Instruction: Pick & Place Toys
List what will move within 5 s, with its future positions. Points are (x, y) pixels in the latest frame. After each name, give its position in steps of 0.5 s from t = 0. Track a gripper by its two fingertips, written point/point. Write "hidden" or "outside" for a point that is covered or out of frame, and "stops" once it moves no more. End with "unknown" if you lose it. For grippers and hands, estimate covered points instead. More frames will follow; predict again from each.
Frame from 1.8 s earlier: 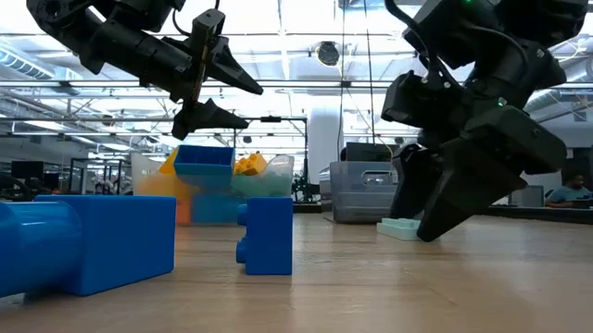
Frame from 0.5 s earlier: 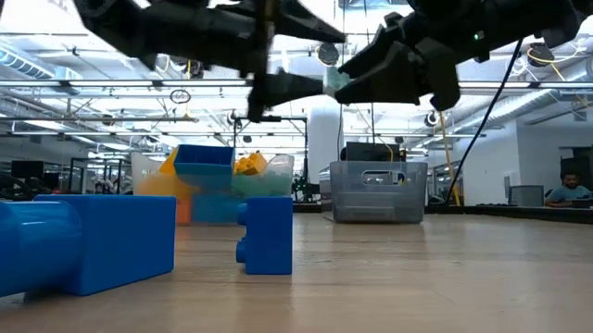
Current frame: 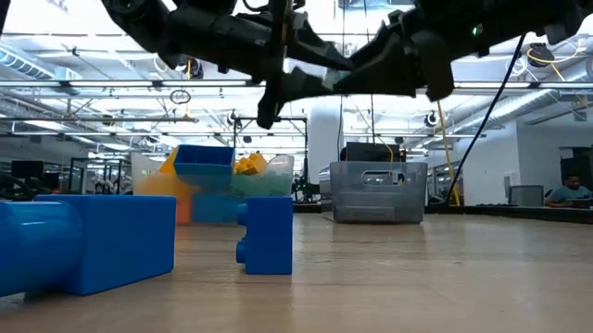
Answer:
mint green toy brick: (336, 80) (258, 124) hidden hidden hidden hidden hidden hidden hidden hidden hidden
blue block with one round peg: (85, 245) (85, 245) (85, 245) (85, 245) (92, 233) (151, 224) (188, 222) (192, 221) (202, 220) (126, 219) (107, 218)
robot's left gripper: (346, 87)/(353, 66) (255, 129)/(258, 126) (243, 138)/(259, 123) (226, 17)/outside (180, 150)/(68, 98) (194, 219)/(131, 234) (248, 116)/(231, 113) (215, 179)/(227, 149) (190, 223)/(205, 211) (168, 153)/(176, 145) (86, 202)/(126, 194)
robot's right gripper: (335, 98)/(336, 81) (345, 82)/(348, 68) (346, 82)/(350, 71) (349, 90)/(351, 77) (348, 87)/(350, 74) stops

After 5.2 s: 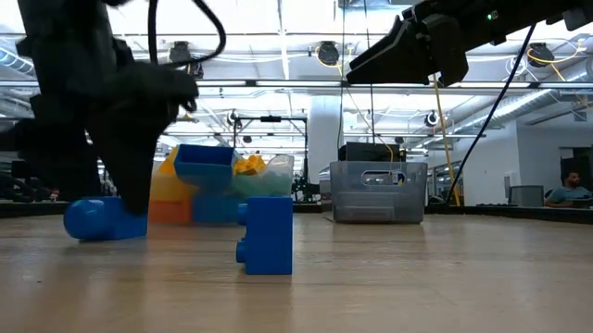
blue block with one round peg: (107, 218) (146, 155) (185, 114) hidden hidden hidden hidden hidden hidden hidden hidden
blue studded rectangular brick: (267, 236) (267, 236) (267, 236) (267, 236) (267, 236) (267, 236) (263, 235) (253, 232) (283, 226) (278, 227) (278, 227)
robot's left gripper: (96, 221)/(136, 214) (151, 173)/(164, 164) (182, 114)/(191, 112) (184, 146)/(205, 145) (207, 108)/(223, 91) (217, 69)/(227, 38) (218, 69)/(227, 38) (218, 69)/(227, 39) (220, 71)/(230, 42) (229, 27)/outside (231, 30)/outside
robot's right gripper: (348, 85)/(350, 74) (348, 85)/(350, 75) (353, 83)/(353, 73) (353, 81)/(354, 72) (362, 58)/(351, 64) (324, 151)/(276, 131) (291, 225)/(237, 201) (282, 242)/(271, 238) (291, 164)/(290, 164) (297, 102)/(294, 102) (298, 241)/(266, 225)

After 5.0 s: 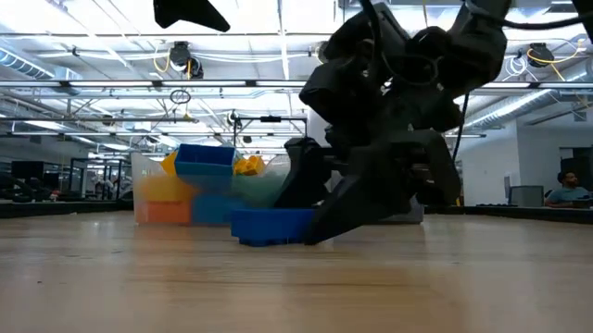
blue studded rectangular brick: (278, 227) (264, 181) (262, 108) hidden hidden hidden hidden hidden hidden hidden hidden
robot's left gripper: (231, 30)/outside (233, 32)/outside (236, 29)/outside (245, 19)/outside outside (153, 56)/(149, 37) (149, 90)/(145, 72) (145, 94)/(141, 76) (146, 89)/(144, 70) (145, 92)/(143, 76) (145, 92)/(143, 76)
robot's right gripper: (298, 241)/(266, 225) (284, 188)/(273, 185) (269, 114)/(270, 115) (273, 134)/(281, 138) (428, 64)/(409, 84) (465, 40)/(446, 80) (479, 51)/(450, 90) (467, 83)/(447, 111) (466, 106)/(447, 133) stops

